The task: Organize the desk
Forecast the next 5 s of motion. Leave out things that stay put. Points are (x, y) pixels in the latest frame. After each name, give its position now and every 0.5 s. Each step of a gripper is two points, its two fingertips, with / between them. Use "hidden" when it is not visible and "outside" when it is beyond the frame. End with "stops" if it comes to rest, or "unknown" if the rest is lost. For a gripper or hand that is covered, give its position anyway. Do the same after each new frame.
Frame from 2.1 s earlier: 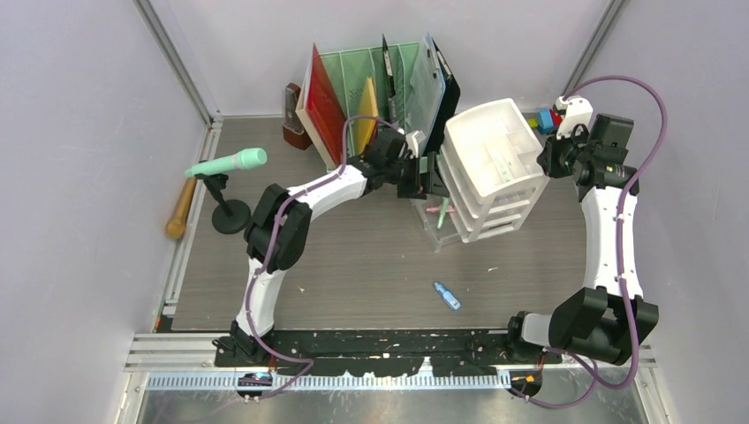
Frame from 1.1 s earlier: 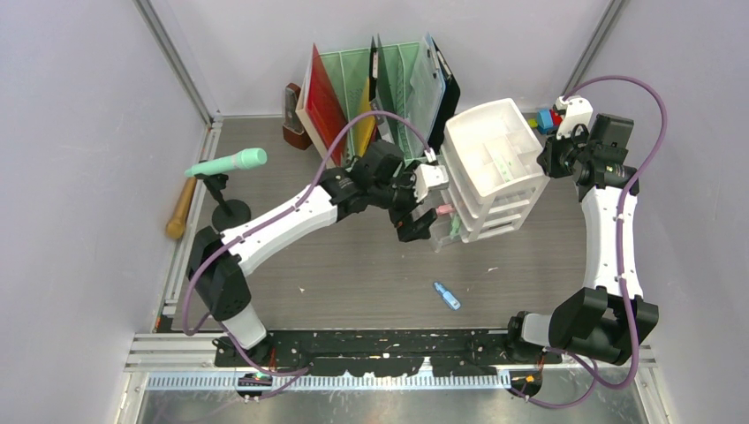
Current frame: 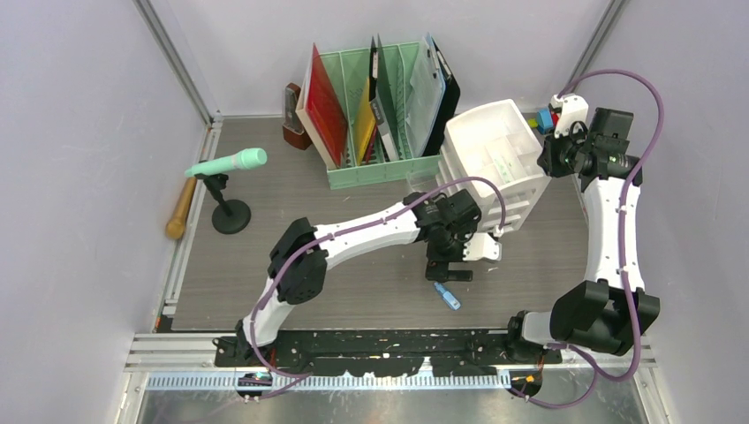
blue highlighter: (447, 295) (447, 295) hidden hidden hidden (431, 202) (429, 198) (429, 200) (427, 205) (421, 219) (424, 222)
white drawer unit: (491, 171) (491, 171) (491, 171) (491, 171) (491, 171) (491, 171) (491, 171) (491, 171) (489, 177) (484, 191) (482, 196)
clear plastic drawer: (446, 208) (446, 208) (446, 208) (446, 208) (446, 208) (446, 208) (446, 208) (446, 208) (443, 215) (437, 231) (441, 234)
pink highlighter: hidden (440, 211) (440, 211) (440, 211) (440, 211) (440, 211) (440, 211) (440, 211) (437, 217) (432, 232) (435, 235)
green highlighter: hidden hidden hidden (454, 225) (454, 225) (454, 225) (454, 225) (454, 225) (452, 232) (447, 247) (446, 252)
robot's left gripper: (449, 250)/(444, 284) (455, 275)/(441, 305) (451, 286)/(440, 307) (442, 297)/(438, 305) (421, 250)/(421, 258) (429, 201)/(434, 206) (427, 192)/(437, 195) (413, 186)/(436, 195) (398, 196)/(424, 204) (392, 214)/(421, 213) (408, 217)/(431, 207)
robot's right gripper: (539, 162)/(543, 161) (539, 162)/(543, 160) (539, 161)/(543, 160) (539, 161)/(543, 160) (538, 161)/(543, 160) (538, 161)/(543, 160) (538, 161)/(543, 160) (538, 161)/(543, 160) (537, 168)/(541, 167) (532, 185)/(536, 184) (530, 191)/(534, 189)

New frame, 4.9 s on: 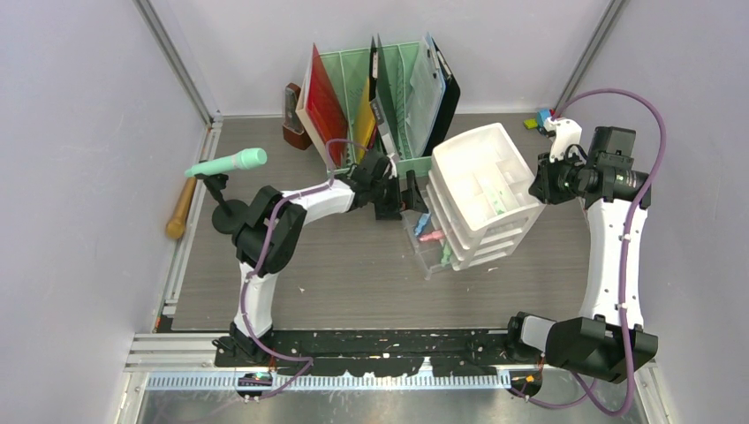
white drawer unit: (482, 196) (482, 196) (482, 194) (482, 193) (481, 192) (481, 191) (481, 191) (481, 191) (490, 184) (511, 190) (523, 185)
clear plastic drawer: (438, 235) (453, 228) (453, 228) (459, 226) (464, 223) (467, 221) (467, 221) (467, 221) (473, 215) (492, 220) (504, 214)
robot's left gripper: (403, 218)/(428, 211) (414, 213)/(434, 203) (400, 207)/(419, 204) (421, 226)/(433, 215) (435, 220)/(441, 209) (439, 220)/(444, 209) (430, 225)/(439, 214) (417, 218)/(430, 215) (397, 215)/(412, 227) (384, 214)/(399, 234) (380, 211)/(395, 233)
robot's right gripper: (530, 191)/(535, 190) (530, 190)/(534, 189) (529, 187)/(533, 186) (528, 185)/(532, 184) (526, 182)/(530, 181) (526, 182)/(530, 181) (527, 181)/(530, 180) (528, 182)/(532, 181) (538, 182)/(543, 182) (559, 191)/(563, 191) (573, 187)/(578, 187)

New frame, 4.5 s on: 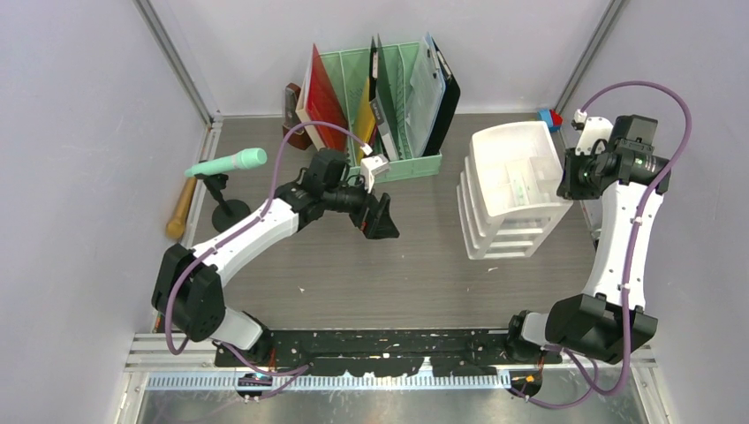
white drawer unit: (513, 191) (524, 184) (534, 178) (535, 176) (538, 168) (540, 163) stops
clear plastic drawer: (494, 220) (505, 214) (515, 207) (516, 205) (519, 197) (521, 193) stops
robot's left gripper: (384, 213)/(399, 233) (379, 211)/(394, 233) (378, 212)/(393, 235) (372, 207)/(387, 231) (365, 202)/(382, 227) (365, 201)/(381, 227) (360, 199)/(378, 224) (349, 191)/(370, 216) (316, 172)/(345, 196) (273, 171)/(310, 192) (248, 197)/(288, 210)
robot's right gripper: (562, 192)/(566, 192) (578, 185)/(583, 185) (586, 177)/(591, 177) (588, 174)/(593, 174) (590, 165)/(595, 165) (591, 158)/(596, 157) (591, 158)/(596, 157) (590, 156)/(597, 155) (568, 144)/(602, 143) (566, 128)/(605, 125) (536, 158)/(575, 157)

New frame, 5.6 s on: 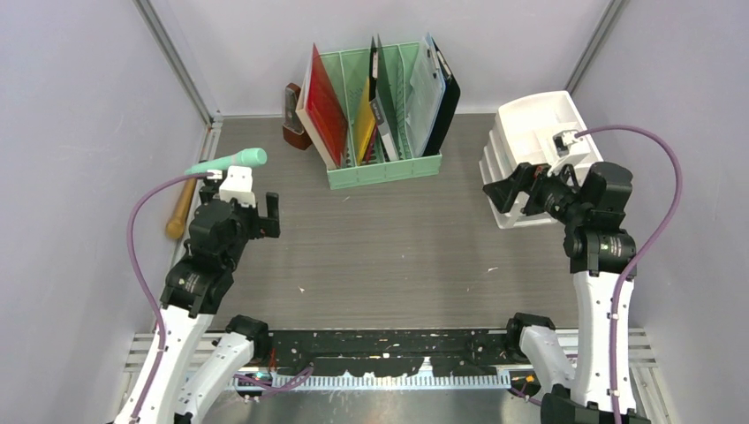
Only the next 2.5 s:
robot's right gripper: (486, 185)/(517, 181) (466, 196)/(496, 190) (463, 210)/(494, 200) (470, 206)/(504, 195) (478, 195)/(515, 188) (479, 195)/(516, 187)

